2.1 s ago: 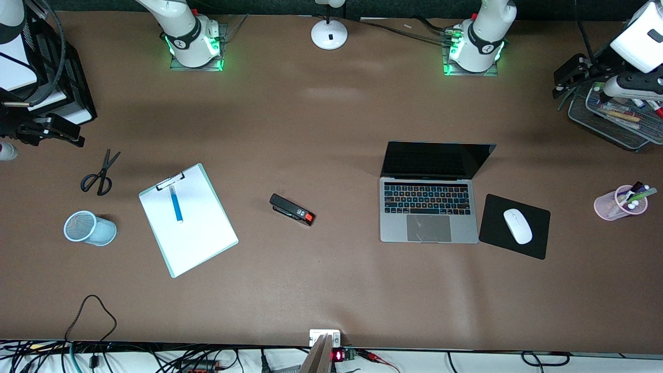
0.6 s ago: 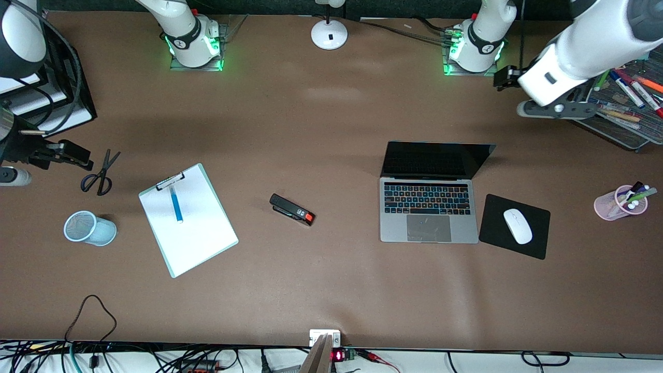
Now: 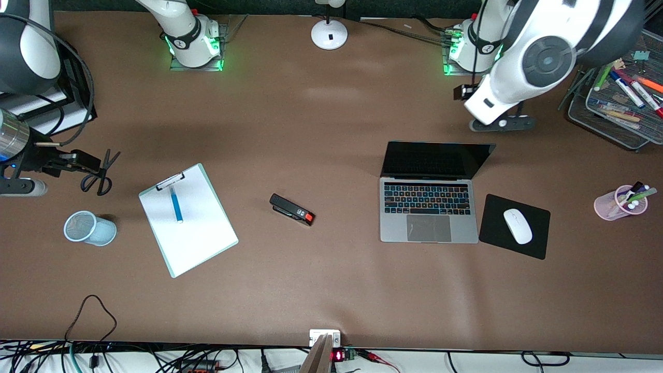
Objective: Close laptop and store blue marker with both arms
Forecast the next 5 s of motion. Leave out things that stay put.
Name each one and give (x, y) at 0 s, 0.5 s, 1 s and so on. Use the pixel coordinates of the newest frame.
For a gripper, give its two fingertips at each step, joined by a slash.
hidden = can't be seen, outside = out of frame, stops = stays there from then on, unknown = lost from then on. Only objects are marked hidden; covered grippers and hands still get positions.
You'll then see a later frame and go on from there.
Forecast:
silver laptop: (431, 193) (431, 193) (431, 193) (431, 193) (430, 201) (429, 208) stops
robot's left gripper: (463, 96)/(499, 94) (446, 113)/(479, 112) (435, 126)/(465, 127) (430, 138)/(460, 140) (426, 156)/(456, 158) (422, 180)/(451, 181) (416, 192)/(444, 193) (417, 202)/(444, 204) (415, 207)/(442, 210) (423, 216)/(450, 221) (461, 222)/(493, 228)
robot's right gripper: (60, 173)/(98, 174) (80, 193)/(116, 193) (118, 210)/(151, 207) (134, 225)/(165, 217) (148, 225)/(176, 217) (153, 228)/(180, 219) (157, 229)/(181, 221) (162, 224)/(184, 216) (165, 223)/(184, 216) stops

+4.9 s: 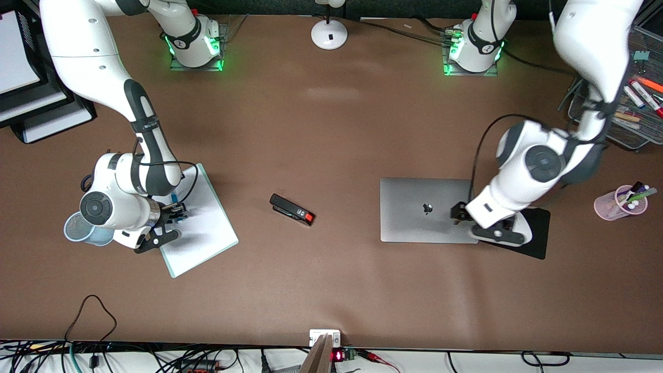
blue marker: (176, 204) (176, 204) (176, 204) (176, 204) (175, 204) (174, 204) (173, 205) (170, 209) (164, 209) (157, 209) (150, 209)
robot's left gripper: (456, 222)/(487, 228) (491, 211)/(529, 216) (527, 174)/(571, 181) (547, 131)/(592, 138) (556, 113)/(603, 119) (556, 110)/(603, 116) (559, 106)/(607, 113) (557, 103)/(604, 110) (553, 104)/(599, 110) stops
robot's right gripper: (170, 221)/(184, 215) (169, 220)/(180, 216) (169, 220)/(180, 216) (170, 220)/(180, 216) (171, 219)/(178, 216) (172, 219)/(177, 217) (172, 219)/(177, 217) (169, 223)/(174, 221) (158, 229)/(163, 227) (150, 221)/(155, 220) (145, 225)/(149, 224)

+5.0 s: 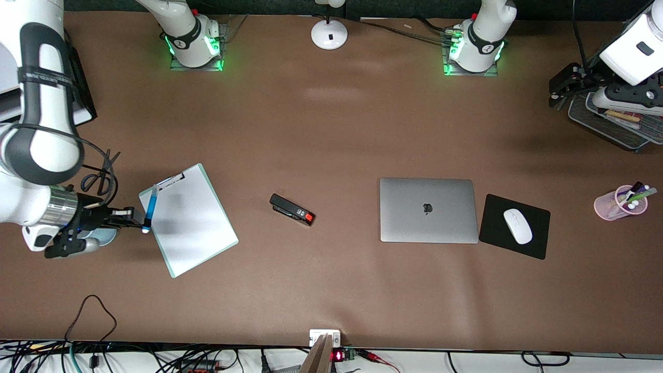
blue marker: (150, 209) (143, 202) (127, 198) (113, 196) (103, 195) (99, 196) (96, 197) (91, 196) (82, 198) (66, 210) (57, 222)
robot's right gripper: (144, 225)/(149, 224) (136, 216)/(140, 216) (114, 215)/(118, 215) (104, 213)/(108, 213) (95, 211)/(99, 211) (89, 213)/(94, 212) (89, 213)/(94, 212) (85, 212)/(90, 211) (76, 214)/(81, 212) (62, 225)/(68, 222) (59, 235)/(65, 231)

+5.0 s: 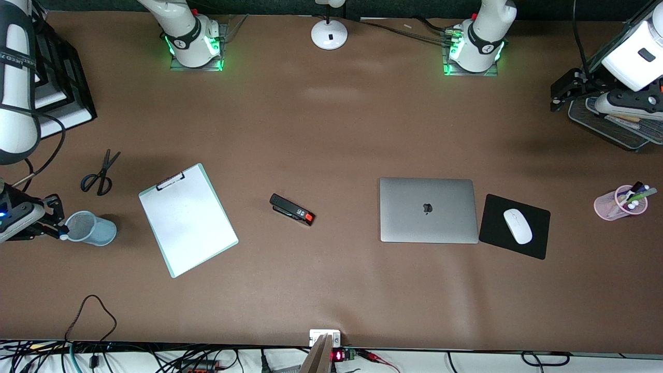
blue marker: (57, 223) (59, 225) (75, 214) (83, 202) (81, 200) (83, 200) (86, 196) (81, 201) (85, 205) (81, 215) (82, 218)
robot's right gripper: (59, 235)/(65, 231) (64, 236)/(70, 231) (89, 220)/(92, 214) (93, 209)/(95, 204) (91, 201)/(92, 196) (91, 197)/(91, 192) (92, 191)/(91, 186) (87, 196)/(86, 191) (90, 198)/(89, 193) (87, 208)/(86, 203) (91, 216)/(90, 211)

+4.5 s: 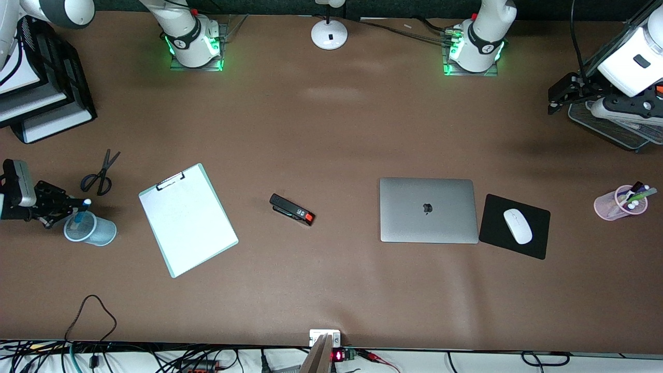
blue marker: (81, 214) (82, 218) (83, 222) (85, 225) stops
robot's right gripper: (88, 207)/(86, 203) (90, 215)/(89, 211) (92, 216)/(91, 211) (89, 219)/(88, 207) (70, 229)/(72, 199) (45, 222)/(54, 187) (37, 213)/(56, 177) (46, 195)/(77, 171) (57, 168)/(94, 162) (13, 145)/(56, 146) (16, 138)/(58, 142)

